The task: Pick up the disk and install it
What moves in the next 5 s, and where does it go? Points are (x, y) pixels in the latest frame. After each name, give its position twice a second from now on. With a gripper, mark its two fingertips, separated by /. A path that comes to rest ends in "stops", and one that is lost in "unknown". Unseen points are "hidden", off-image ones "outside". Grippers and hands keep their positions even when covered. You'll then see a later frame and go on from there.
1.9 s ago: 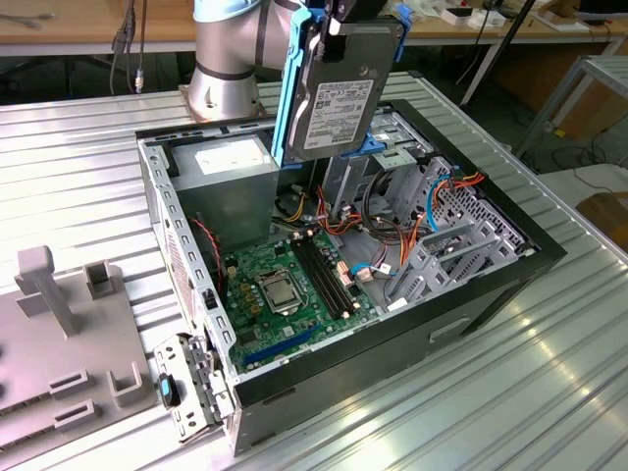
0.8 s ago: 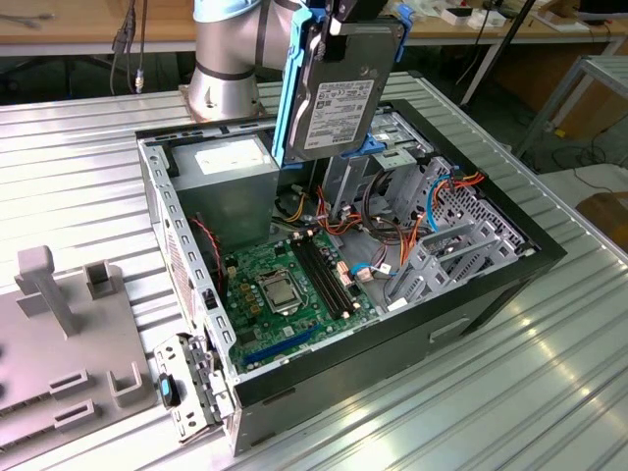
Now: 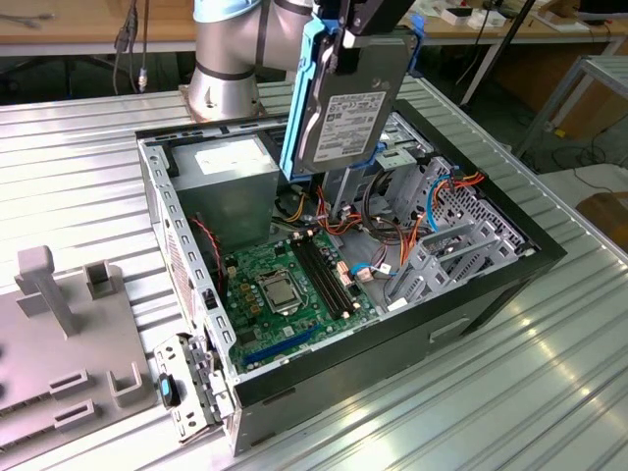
hard disk in blue caddy: (346, 101) (357, 105) (367, 109) (377, 115) (386, 121) (396, 128) (405, 134) (418, 135) (430, 135) (444, 138) (456, 141)
gripper: (324, 52)/(340, 69) (333, 62)/(349, 79) (350, 65)/(367, 82) (362, 64)/(379, 81) (370, 71)/(388, 88) (382, 83)/(401, 102) (392, 89)/(412, 108) (407, 90)/(427, 109) (422, 91)/(441, 109) (433, 92)/(452, 111) (451, 99)/(472, 117)

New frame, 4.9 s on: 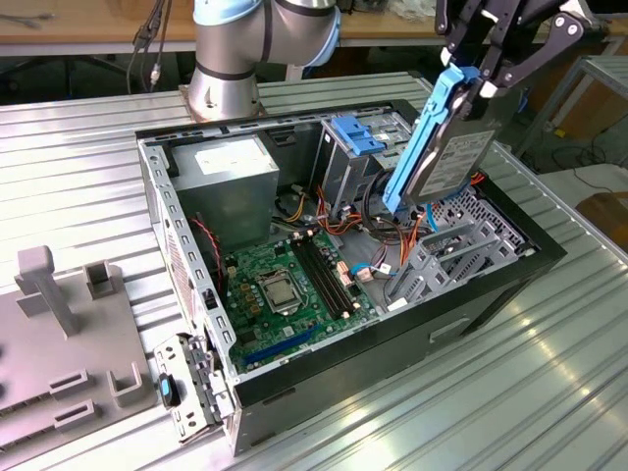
hard disk in blue caddy: (454, 140) (464, 145) (476, 148) (487, 153) (491, 169) (492, 176) (492, 180) (492, 184) (490, 187) (489, 190) (487, 194)
gripper: (446, 97)/(467, 115) (464, 103)/(485, 121) (480, 105)/(501, 123) (489, 107)/(510, 125) (497, 126)/(517, 145) (497, 139)/(516, 159) (497, 142)/(516, 162) (496, 147)/(516, 166) (494, 151)/(513, 170) (493, 155)/(511, 174) (492, 159)/(510, 178)

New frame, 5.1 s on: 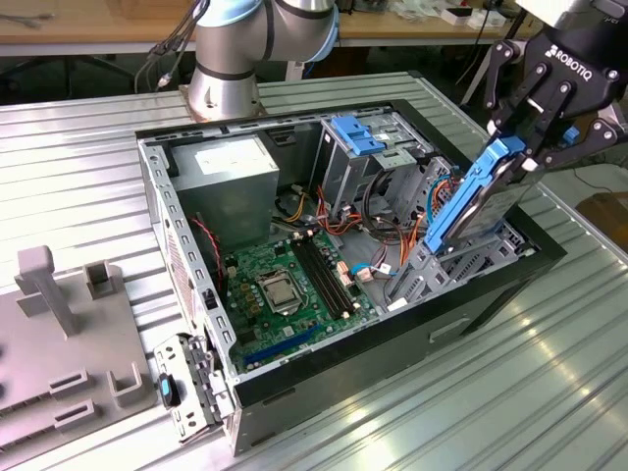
hard disk in blue caddy: (487, 194) (486, 196) (486, 197) (485, 198) (485, 199) (484, 200) (483, 202) (482, 203) (482, 205) stops
gripper: (492, 160)/(510, 179) (491, 162)/(510, 182) (490, 165)/(508, 184) (491, 165)/(509, 184) (491, 165)/(509, 184) (490, 166)/(508, 186) (489, 168)/(507, 187) (488, 170)/(506, 189) (487, 171)/(505, 190) stops

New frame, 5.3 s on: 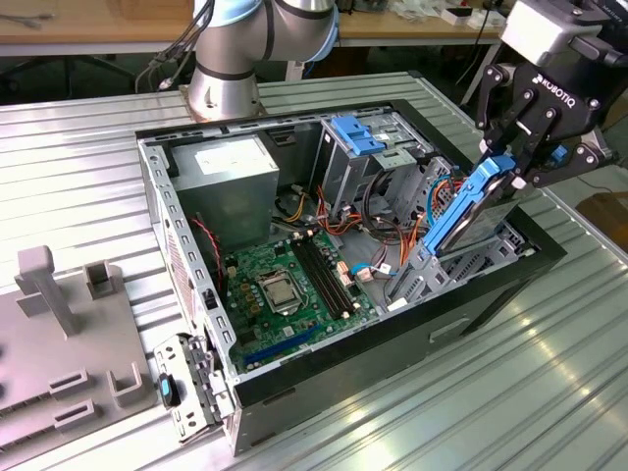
hard disk in blue caddy: (478, 209) (477, 210) (476, 212) (475, 213) (473, 215) (472, 217) (470, 219) (468, 221) stops
gripper: (484, 176)/(501, 195) (483, 178)/(500, 197) (481, 180)/(498, 199) (480, 182)/(497, 201) (478, 184)/(495, 203) (477, 186)/(493, 205) (475, 189)/(491, 208) (473, 192)/(489, 211) stops

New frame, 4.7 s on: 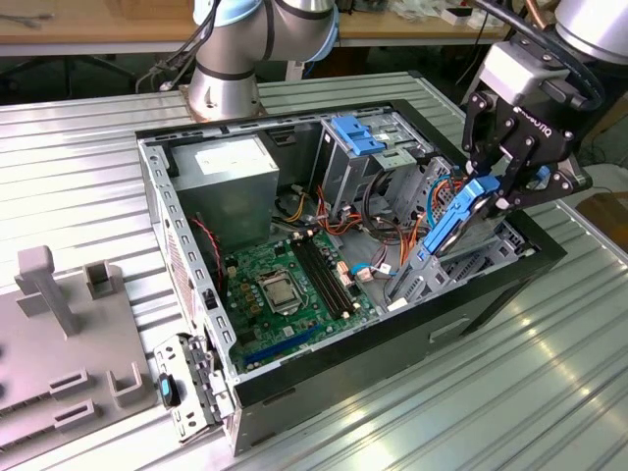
hard disk in blue caddy: (466, 223) (465, 223) (465, 224) (464, 226) (463, 227) (461, 229) (460, 230) stops
gripper: (471, 195)/(487, 213) (470, 195)/(486, 214) (469, 196)/(485, 215) (468, 198)/(484, 216) (467, 199)/(483, 218) (466, 201)/(481, 220) (463, 204)/(479, 223) stops

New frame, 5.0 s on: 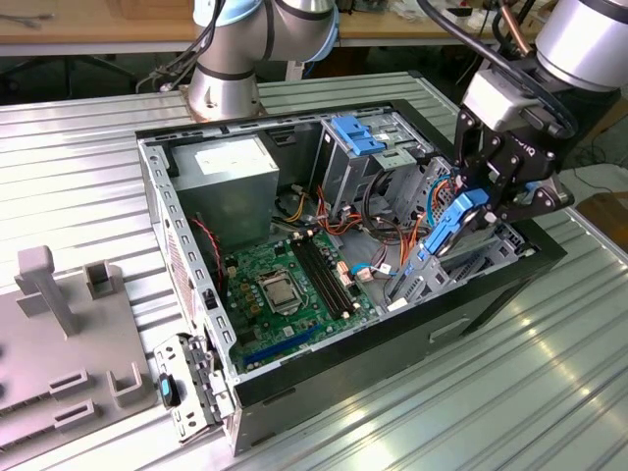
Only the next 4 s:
gripper: (461, 208)/(476, 226) (460, 209)/(475, 227) (459, 210)/(474, 229) (458, 212)/(473, 230) (457, 213)/(472, 232) (456, 215)/(471, 233) (455, 216)/(470, 235) stops

